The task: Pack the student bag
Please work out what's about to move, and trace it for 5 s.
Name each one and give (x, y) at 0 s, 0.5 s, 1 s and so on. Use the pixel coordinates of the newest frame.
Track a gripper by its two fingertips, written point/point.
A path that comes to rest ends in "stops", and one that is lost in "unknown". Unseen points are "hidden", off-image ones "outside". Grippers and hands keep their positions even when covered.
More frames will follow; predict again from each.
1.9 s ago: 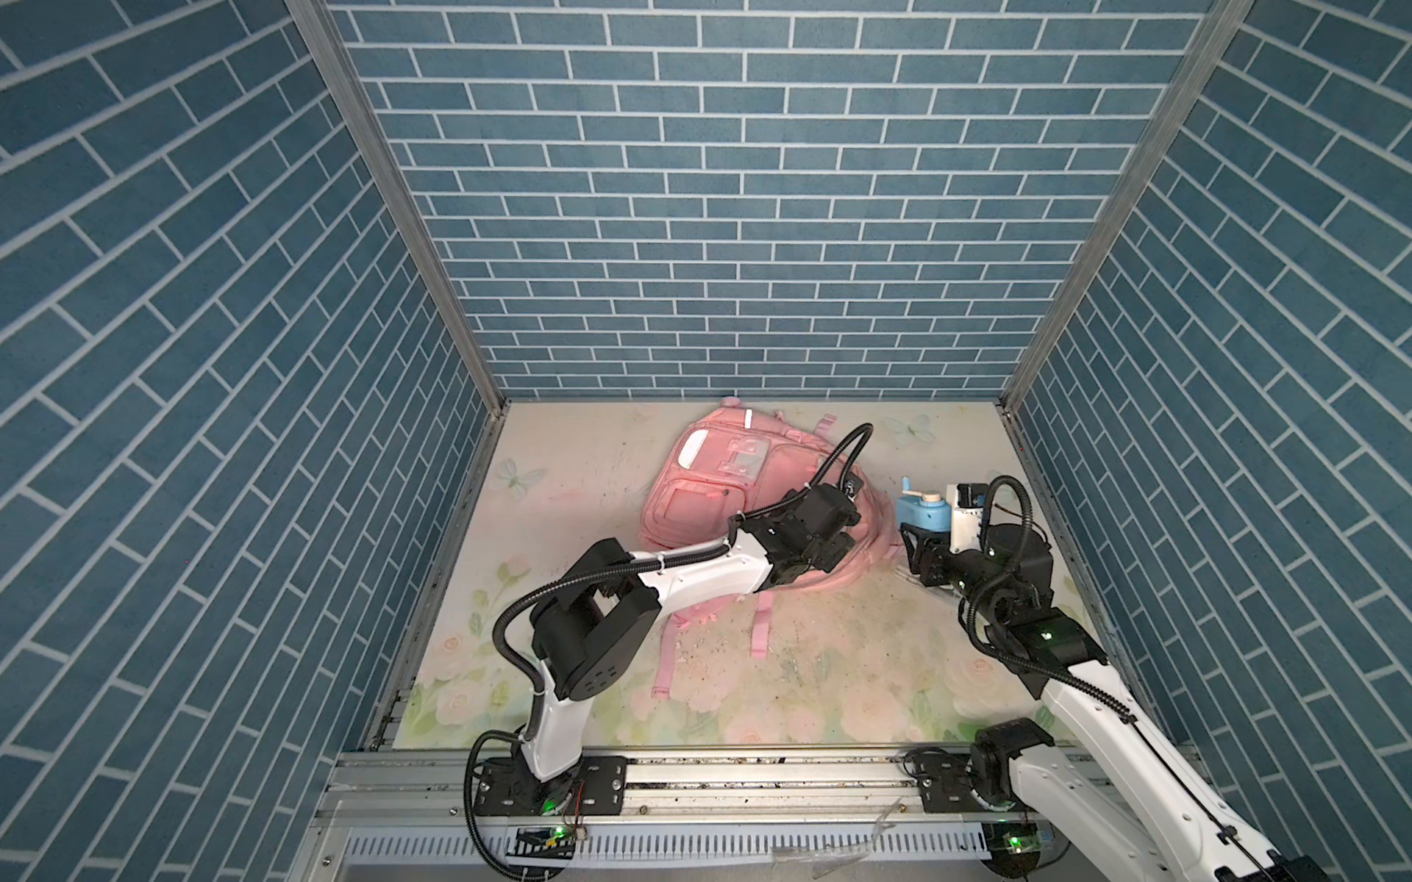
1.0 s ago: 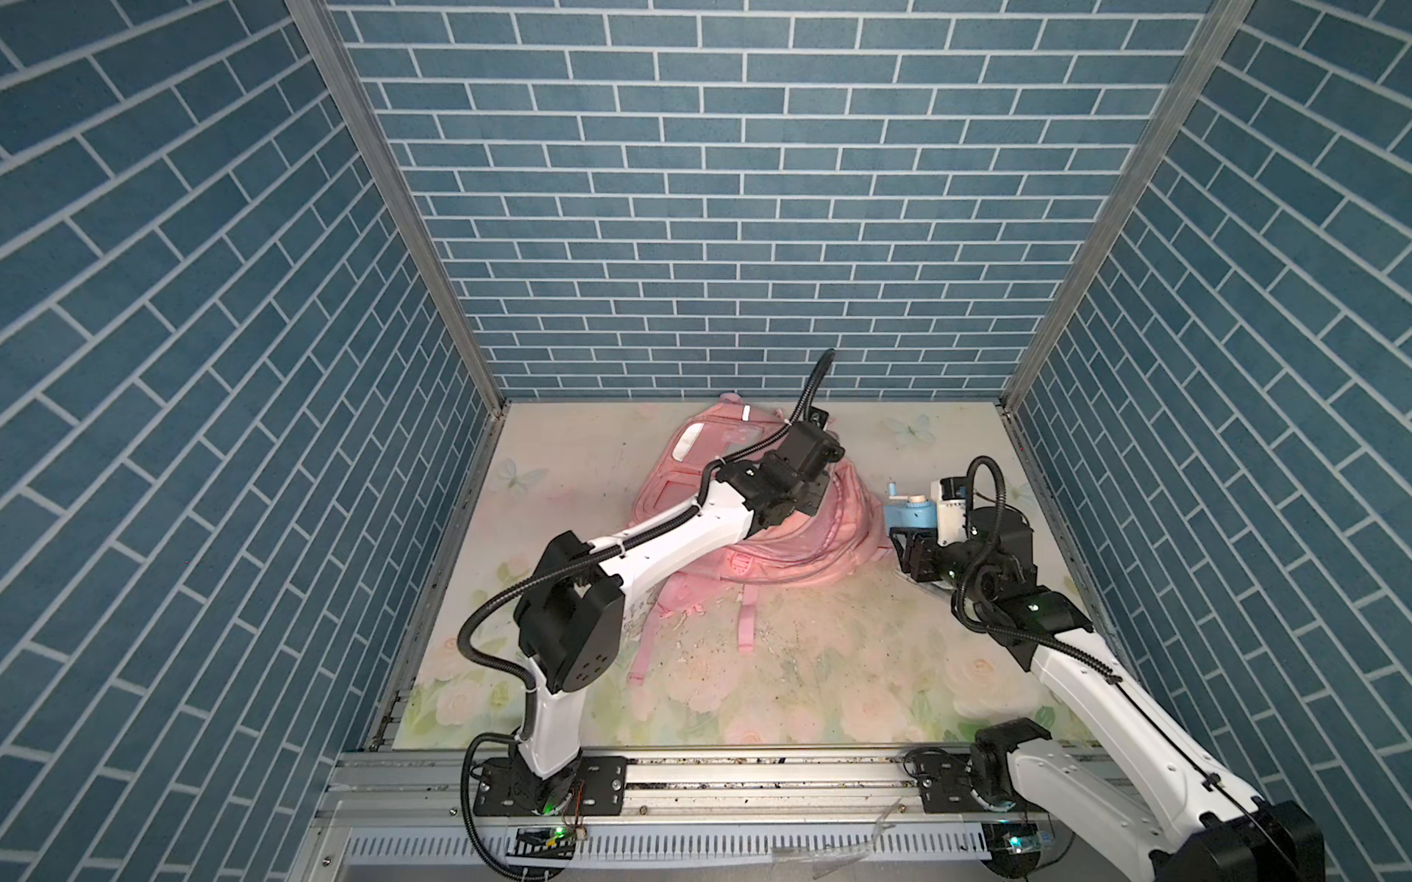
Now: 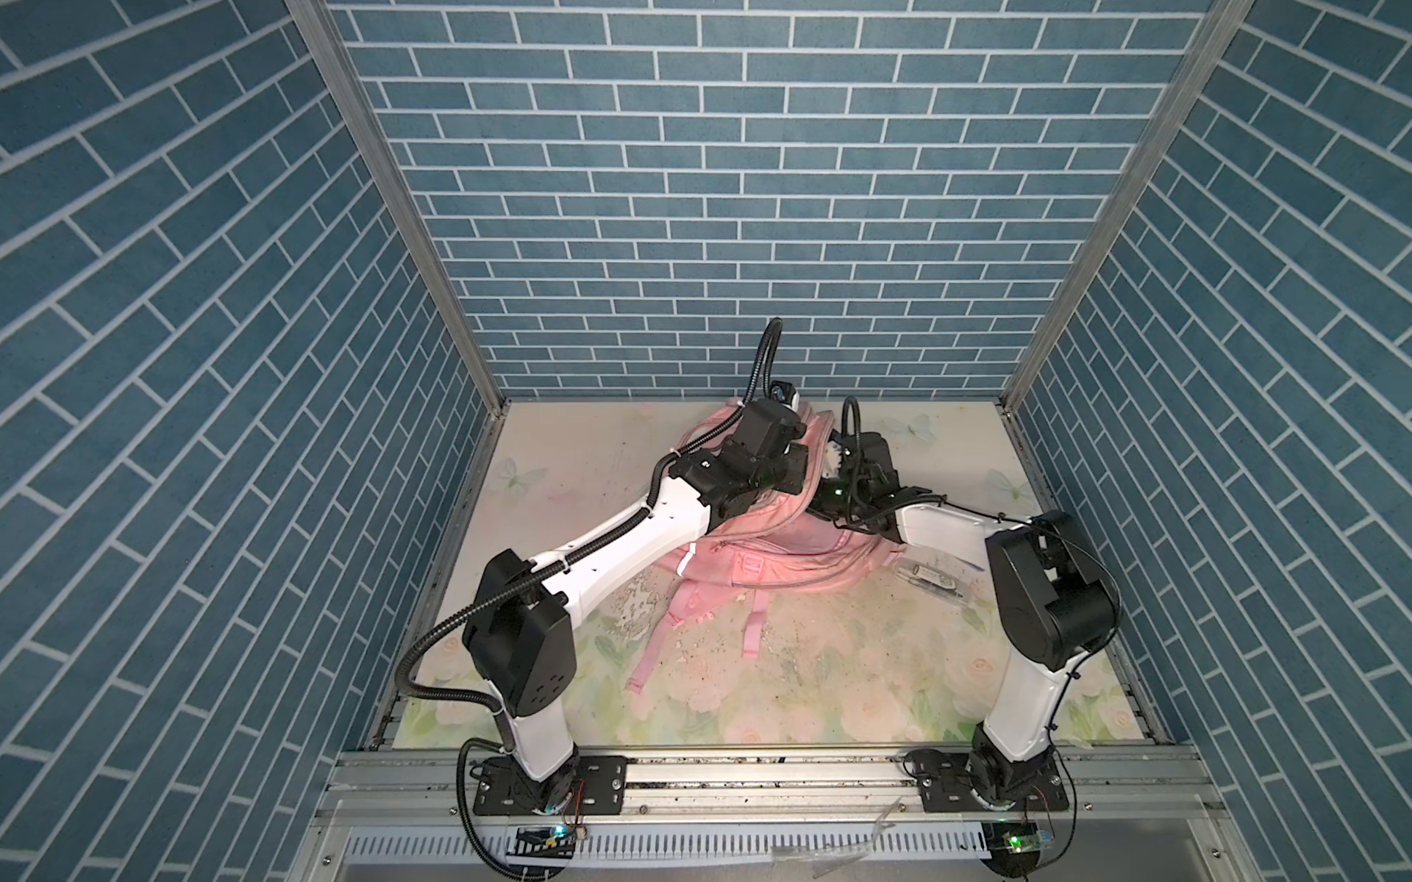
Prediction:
pink backpack: (772, 505) (771, 505) (769, 503) (767, 500) (760, 495) (747, 491) (743, 500) (750, 507) stops
robot's left gripper: (791, 453)/(793, 453) (795, 454)/(797, 455) (732, 430)/(769, 459) (692, 505)/(704, 544) (694, 523)/(701, 554) (725, 549)/(725, 551) (740, 544)/(741, 545) (765, 548)/(766, 549) stops
robot's right gripper: (768, 485)/(789, 496) (814, 484)/(844, 496) (848, 535)/(876, 551) (836, 558)/(852, 568) (838, 544)/(845, 548) (837, 485)/(845, 488) (855, 489)/(883, 490) (782, 561)/(804, 546) (784, 542)/(805, 531) (802, 543)/(810, 539) (805, 544)/(811, 540)

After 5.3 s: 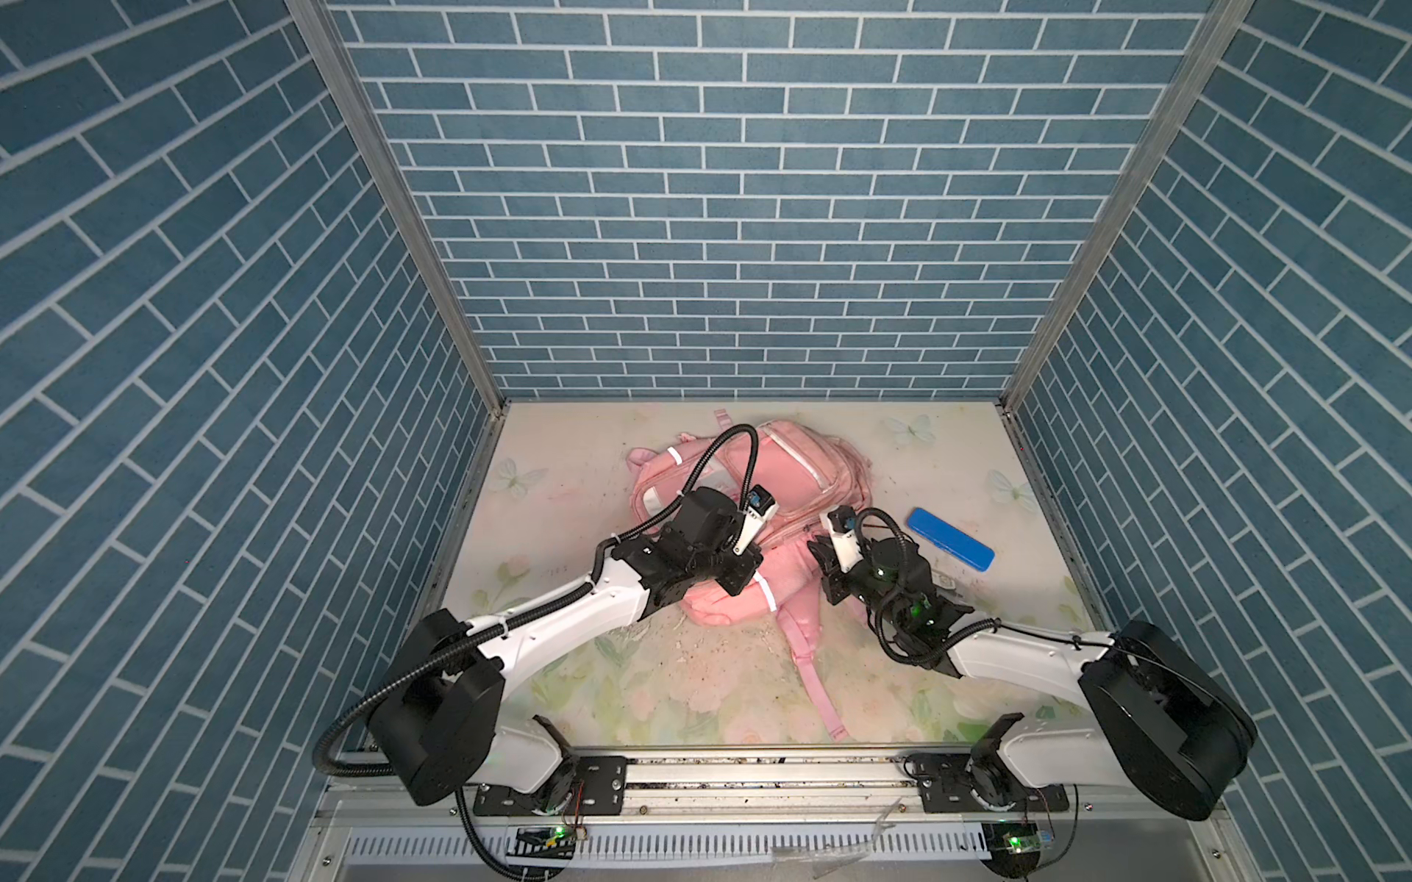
pink backpack: (750, 516) (747, 521) (744, 523) (739, 522) (729, 509) (724, 497) (721, 492) (720, 493) (725, 507) (721, 514) (718, 516)
robot's left gripper: (757, 550)/(759, 552) (757, 555)/(759, 556) (757, 555)/(758, 556) (727, 553)/(728, 554) (682, 525)/(683, 527) (688, 540)/(710, 532) (737, 561)/(749, 541) (754, 539)/(754, 538) (720, 549)/(722, 547) (682, 542)/(702, 540) (774, 533)/(797, 556)
robot's right gripper: (811, 543)/(817, 539) (807, 542)/(820, 534) (810, 538)/(812, 537) (841, 519)/(843, 518) (804, 534)/(805, 533) (785, 544)/(786, 543) (786, 548)/(788, 547) (787, 549)/(788, 548) (823, 517)/(824, 516) (810, 527)/(811, 526) (809, 534)/(810, 532)

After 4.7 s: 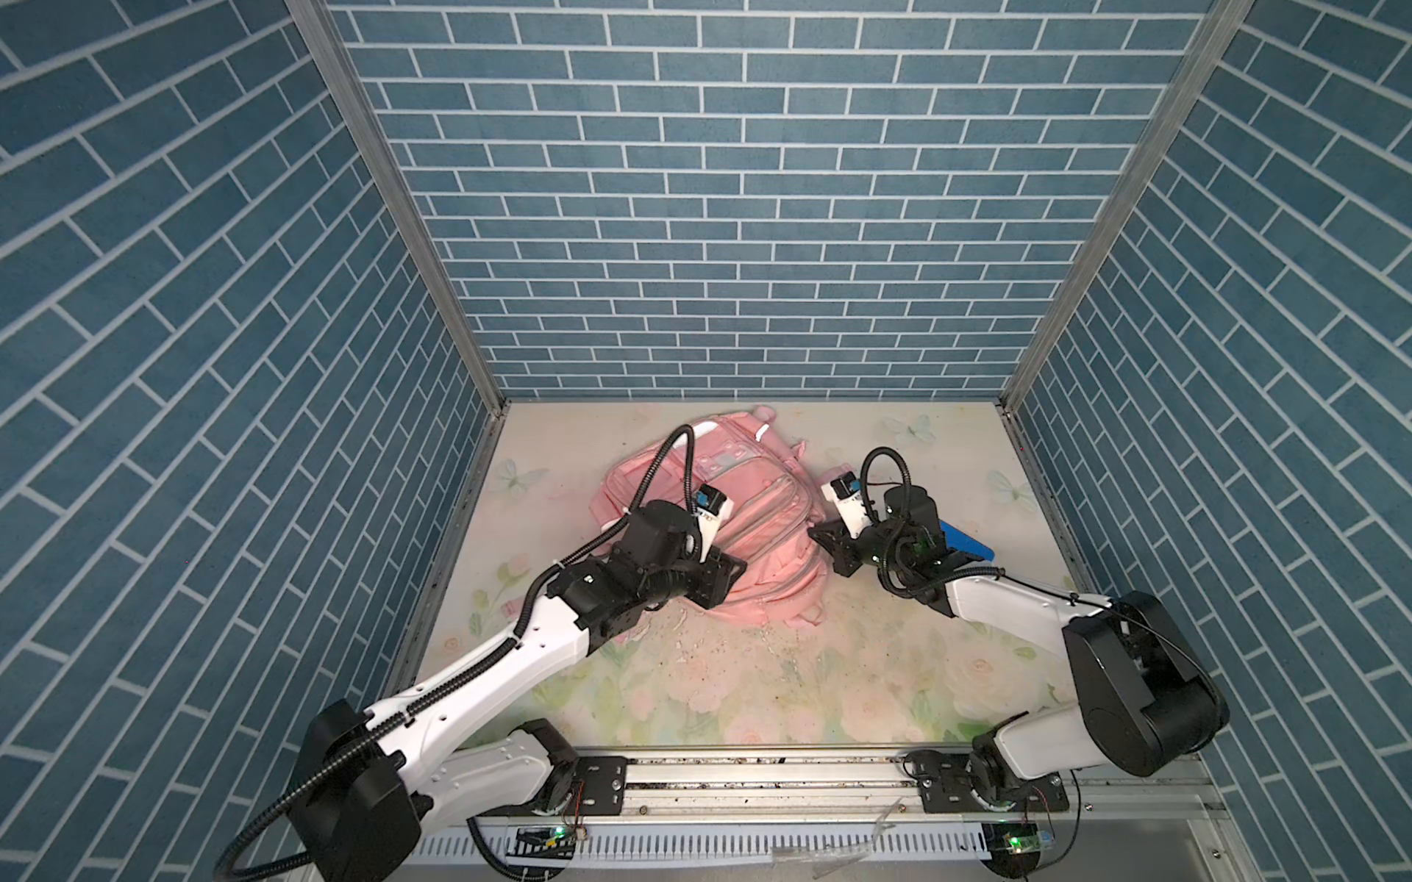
pink backpack: (719, 516) (717, 516) (719, 523) (716, 551) (715, 561) (715, 562) (713, 564) (708, 567) (703, 569) (705, 568) (717, 563)
robot's left gripper: (720, 554)/(745, 567) (777, 534)/(799, 556) (780, 538)/(781, 539) (755, 575)/(756, 577) (742, 589)/(743, 591) (753, 571)/(766, 601) (754, 566)/(754, 567) (727, 568)/(728, 570) (727, 571)/(728, 573) (722, 565)/(724, 567) (762, 537)/(767, 541)
robot's right gripper: (809, 532)/(811, 530) (808, 535)/(810, 534) (814, 531)/(816, 530) (807, 518)/(808, 517) (812, 518)/(818, 513) (828, 523)/(840, 509) (802, 539)/(808, 519) (767, 551)/(767, 529) (761, 559)/(759, 544) (765, 552)/(765, 551) (789, 539)/(789, 537)

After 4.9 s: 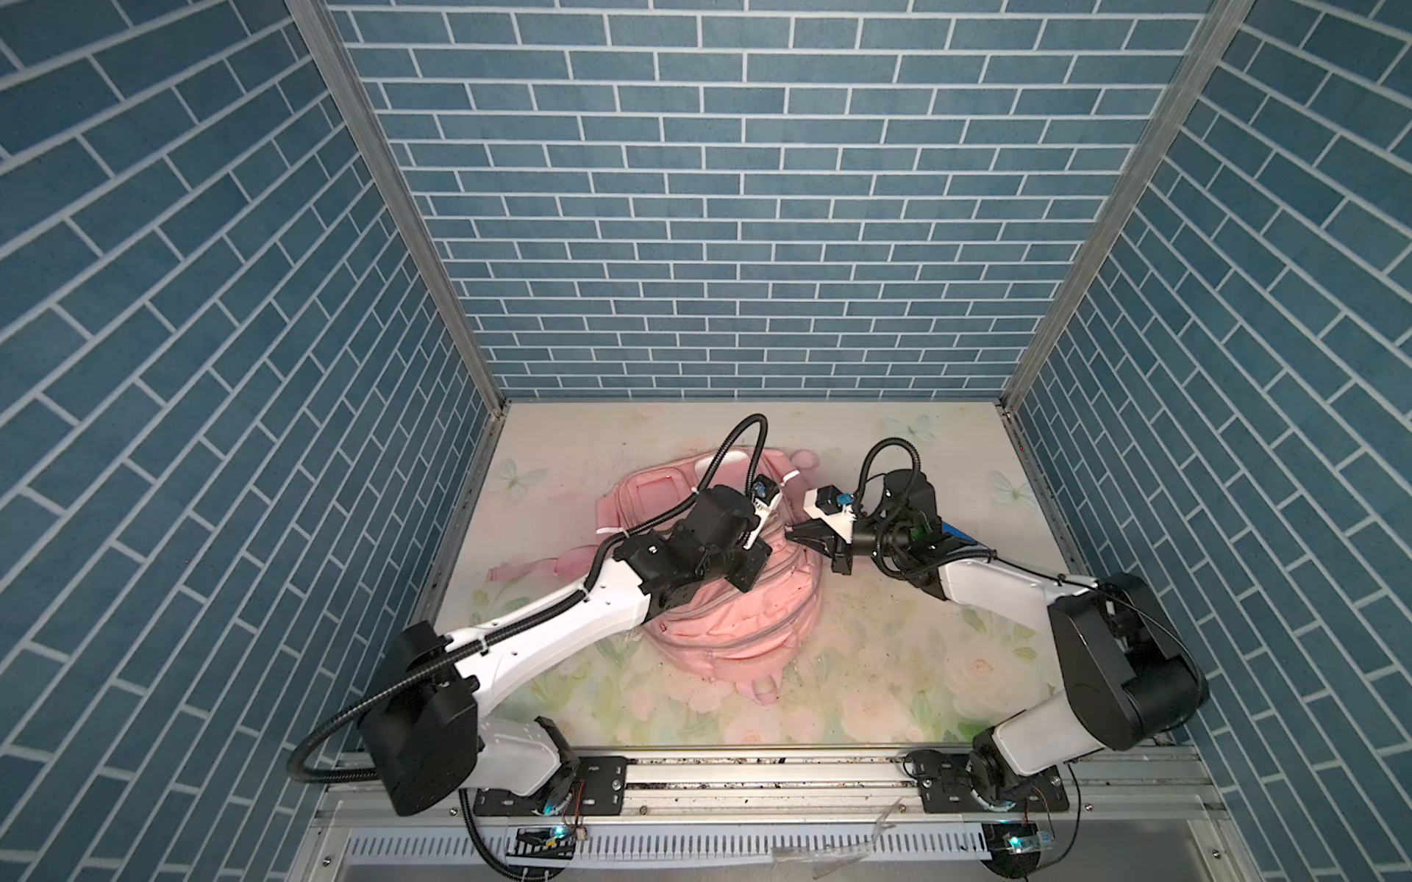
pink backpack: (717, 562) (719, 564) (715, 569) (715, 567) (719, 562) (719, 551) (723, 546) (725, 547) (723, 537) (732, 533) (744, 532)
robot's left gripper: (758, 540)/(760, 542) (744, 483)/(772, 489) (751, 503)/(781, 509) (770, 532)/(778, 535) (782, 512)/(786, 511) (780, 489)/(784, 487) (762, 493)/(765, 490) (775, 475)/(778, 472) (781, 470)/(784, 467) (785, 464)/(788, 462) (791, 458)/(794, 456)
robot's right gripper: (785, 535)/(785, 533) (790, 553)/(791, 551) (781, 560)/(782, 558) (784, 558)/(785, 556) (793, 539)/(794, 537) (776, 541)/(777, 539) (775, 551)/(775, 549) (788, 539)/(789, 537) (777, 535)/(778, 533) (799, 530)/(800, 528) (822, 516)/(823, 514)

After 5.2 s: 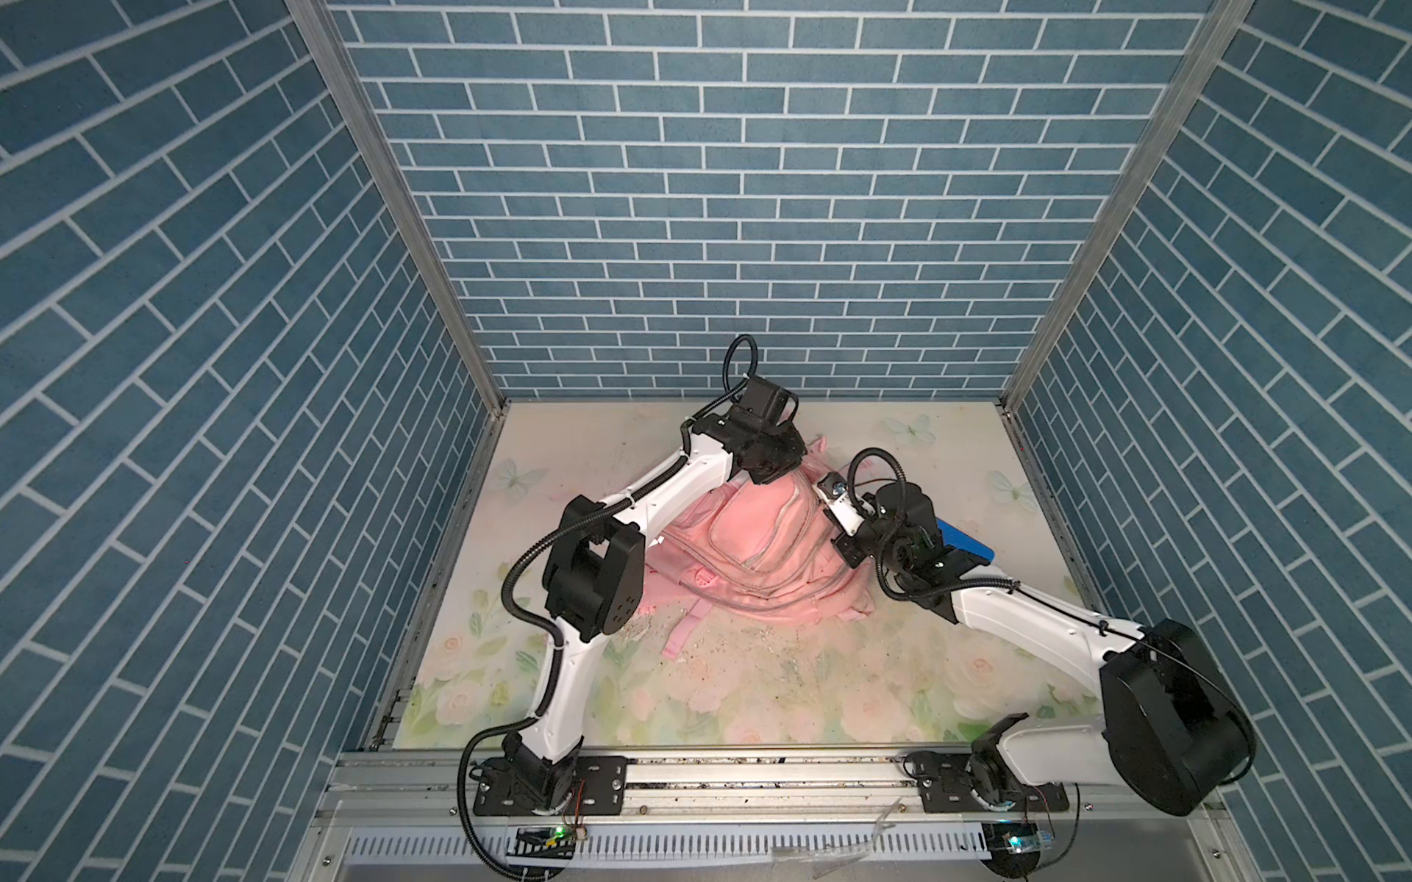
robot's left gripper: (797, 461)/(799, 459) (800, 460)/(804, 458) (808, 462)/(814, 459) (791, 454)/(818, 458) (805, 493)/(838, 508) (819, 506)/(823, 508) (808, 503)/(812, 503) (789, 465)/(793, 464) (785, 468)/(816, 474) (773, 518)/(800, 535) (783, 510)/(785, 510)
robot's right gripper: (829, 510)/(831, 508) (818, 523)/(819, 522) (808, 533)/(808, 532) (808, 546)/(809, 544) (813, 550)/(814, 548) (816, 547)/(817, 545) (778, 565)/(779, 563) (758, 571)/(759, 569) (763, 590)/(763, 588) (766, 590)/(766, 588) (786, 569)/(787, 567)

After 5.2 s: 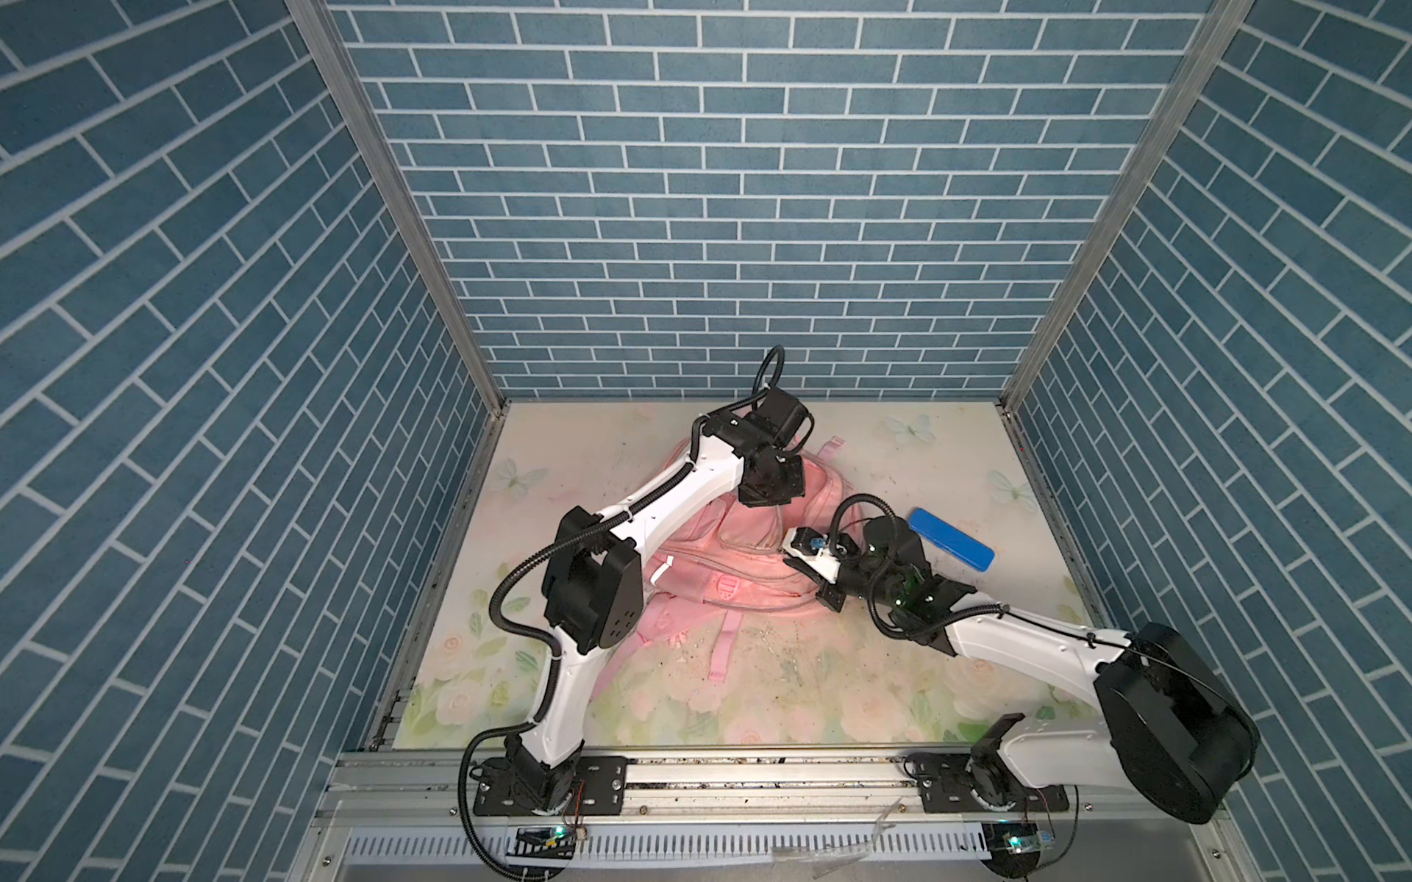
pink backpack: (741, 527) (750, 518) (758, 514) (769, 504) (764, 502) (758, 497) (755, 491) (761, 489) (760, 486) (751, 483) (744, 483)
robot's left gripper: (787, 496)/(789, 496) (789, 474)/(791, 473) (791, 466)/(793, 465) (797, 455)/(799, 454) (791, 456)/(793, 455) (779, 447)/(781, 446) (759, 404)/(787, 400) (739, 454)/(781, 461) (744, 471)/(786, 480) (766, 475)/(807, 488) (769, 496)/(791, 503)
robot's right gripper: (785, 562)/(785, 560) (775, 544)/(776, 543) (787, 543)/(788, 541) (773, 533)/(775, 532) (762, 533)/(763, 532) (766, 550)/(780, 529) (862, 532)/(899, 528) (898, 569)/(944, 576) (905, 571)/(951, 582) (911, 574)/(939, 582) (912, 582)/(935, 589)

